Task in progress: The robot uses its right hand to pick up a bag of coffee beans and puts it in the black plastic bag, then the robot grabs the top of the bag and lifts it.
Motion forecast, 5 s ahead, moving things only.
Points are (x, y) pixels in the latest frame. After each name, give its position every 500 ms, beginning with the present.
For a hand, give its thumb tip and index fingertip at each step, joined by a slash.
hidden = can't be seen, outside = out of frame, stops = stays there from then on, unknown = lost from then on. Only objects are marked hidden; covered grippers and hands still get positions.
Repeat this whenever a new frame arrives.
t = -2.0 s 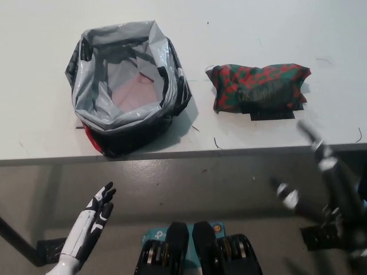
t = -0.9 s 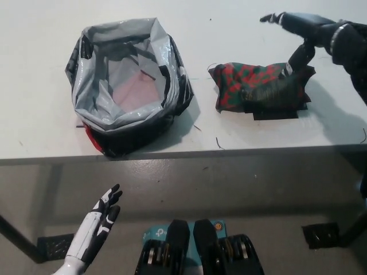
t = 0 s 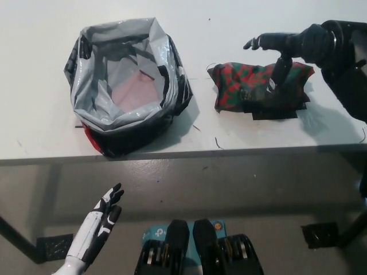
red and green coffee bag: (259, 88) (259, 88) (259, 88) (258, 86) (256, 82) (252, 78) (249, 83) (240, 72) (225, 36) (186, 6) (138, 24)
left robot hand: (120, 207)/(120, 183) (120, 206)/(120, 183) (121, 205)/(121, 182) (121, 204)/(122, 180) (122, 202)/(123, 178) (123, 200)/(123, 177) (123, 200)/(124, 175) (123, 199)/(125, 175) (124, 200)/(125, 176) (124, 202)/(125, 179) (127, 205)/(129, 180)
right robot hand: (268, 94)/(244, 48) (276, 103)/(255, 60) (277, 109)/(259, 65) (270, 110)/(256, 71) (261, 102)/(254, 70) (250, 90)/(258, 61) (248, 83)/(264, 69) (243, 68)/(262, 66) (231, 25)/(250, 26) (192, 0)/(211, 0) (139, 15)/(160, 4)

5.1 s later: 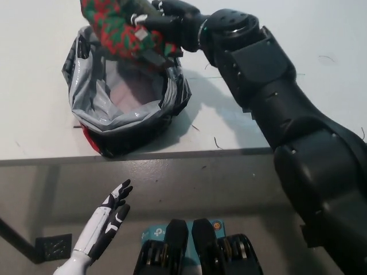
red and green coffee bag: (129, 30) (126, 43) (123, 48) (123, 63) (129, 87) stops
left robot hand: (128, 205)/(130, 180) (131, 202)/(133, 176) (136, 197)/(136, 168) (140, 198)/(139, 169) (140, 197)/(140, 168) (139, 195)/(140, 166) (140, 197)/(140, 169) (141, 202)/(141, 174) (142, 206)/(142, 178) stops
right robot hand: (128, 19)/(150, 5) (124, 38)/(141, 15) (119, 41)/(130, 18) (119, 47)/(123, 26) (119, 55)/(119, 31) (129, 63)/(129, 35) (147, 95)/(151, 51) (139, 76)/(146, 26) (112, 38)/(124, 4) (136, 46)/(147, 0) (150, 66)/(160, 6)

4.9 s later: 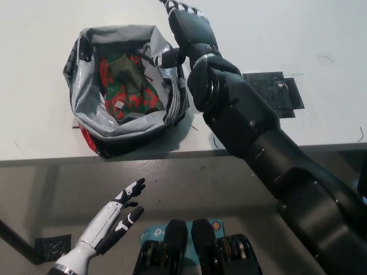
black plastic bag: (126, 89) (126, 89) (128, 89) (129, 89) (128, 89) (126, 85) (122, 82) (108, 72) (92, 63) (79, 64) (78, 55)
left robot hand: (142, 207)/(144, 179) (144, 208)/(145, 179) (144, 206)/(146, 176) (145, 203)/(147, 174) (149, 201)/(150, 170) (154, 199)/(151, 167) (155, 200)/(152, 168) (155, 199)/(153, 169) (157, 199)/(155, 169) (159, 200)/(158, 171) (162, 201)/(161, 172)
right robot hand: (151, 61)/(161, 0) (146, 84)/(157, 28) (155, 91)/(166, 39) (174, 90)/(179, 44) (177, 66)/(182, 45) (176, 46)/(181, 31) (171, 33)/(172, 22) (124, 2)/(127, 0) (103, 0)/(106, 0) outside outside

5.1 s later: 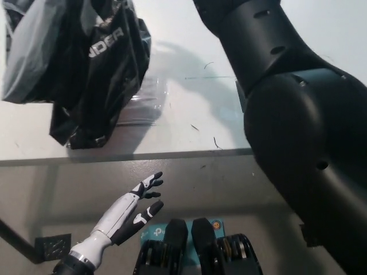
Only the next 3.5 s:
black plastic bag: (77, 53) (124, 61) (140, 68) (143, 70) stops
left robot hand: (162, 202)/(162, 172) (164, 203)/(163, 174) (164, 203)/(163, 174) (166, 206)/(165, 177) (167, 208)/(165, 178) (164, 203)/(161, 175) (157, 184)/(155, 159) (145, 175)/(142, 151)
right robot hand: outside outside (188, 54)/(190, 15) (191, 38)/(199, 4) outside (233, 61)/(249, 11) (237, 176)/(233, 89) (242, 204)/(259, 126)

